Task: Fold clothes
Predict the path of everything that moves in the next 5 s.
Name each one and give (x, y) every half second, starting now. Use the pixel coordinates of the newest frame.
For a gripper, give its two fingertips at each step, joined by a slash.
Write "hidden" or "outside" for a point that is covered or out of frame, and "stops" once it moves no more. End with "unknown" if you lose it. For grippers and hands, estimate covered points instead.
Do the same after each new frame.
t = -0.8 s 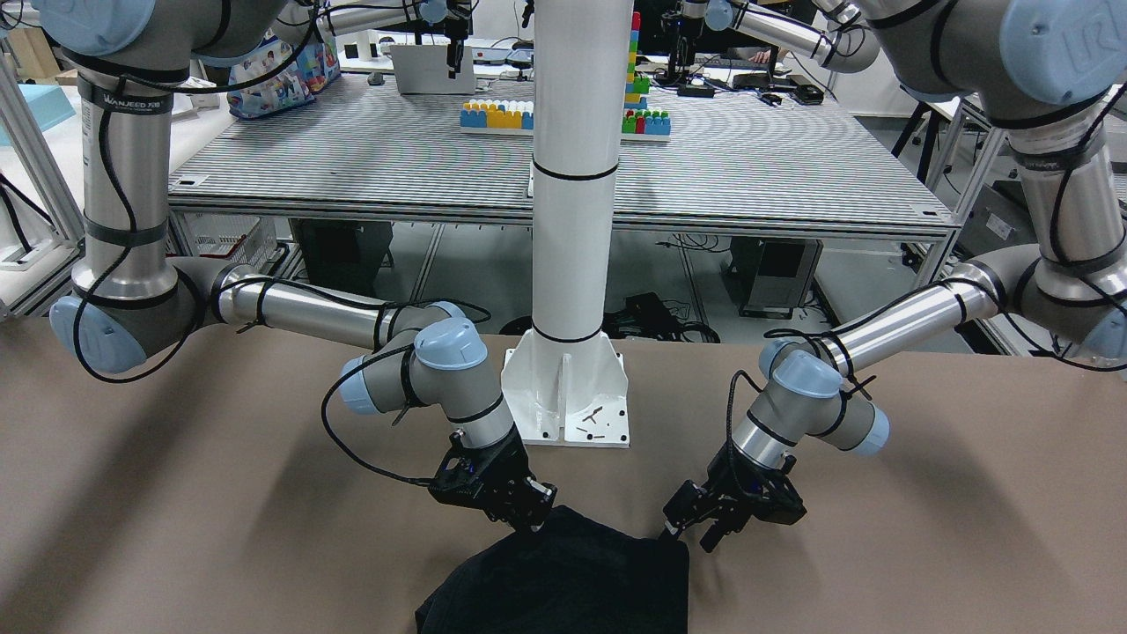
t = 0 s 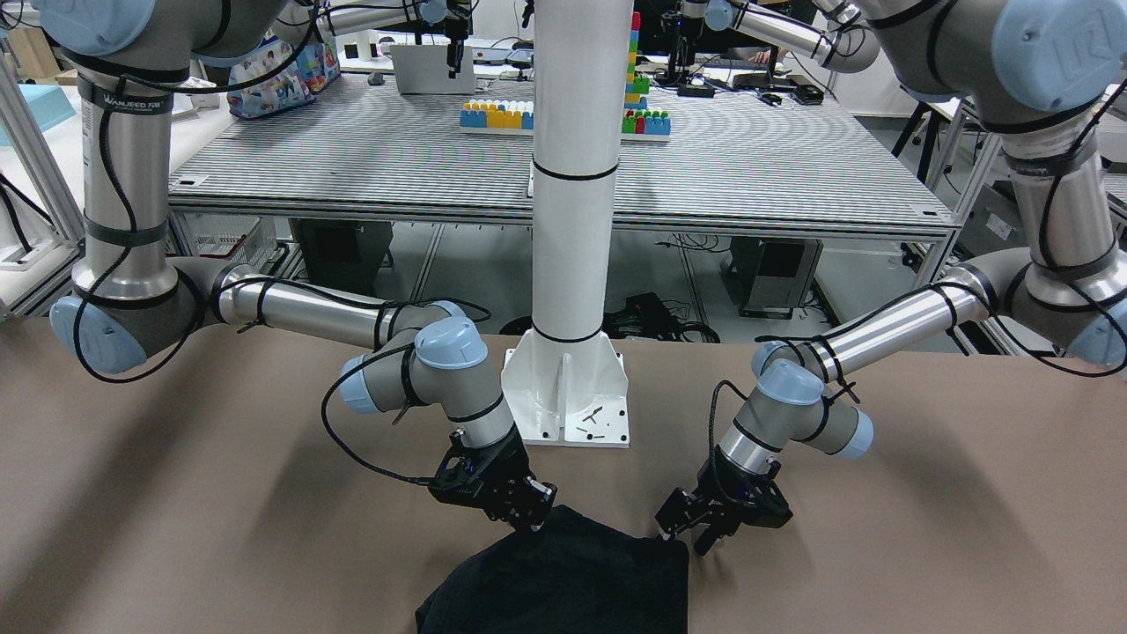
black garment: (565, 586) (562, 582) (557, 578) (541, 580) (526, 582) (511, 585) (511, 597) (511, 609) stops
left gripper: (532, 532)/(541, 525) (528, 524)/(537, 517) (523, 518)/(532, 511) (504, 524)/(513, 517) (485, 530)/(495, 523) (467, 535)/(477, 528) outside outside outside (527, 632)/(551, 623) outside
right gripper: (662, 539)/(699, 553) (663, 531)/(684, 540) (663, 525)/(670, 530) (651, 541)/(658, 546) (639, 558)/(646, 563) (627, 574)/(634, 579) outside outside outside outside outside

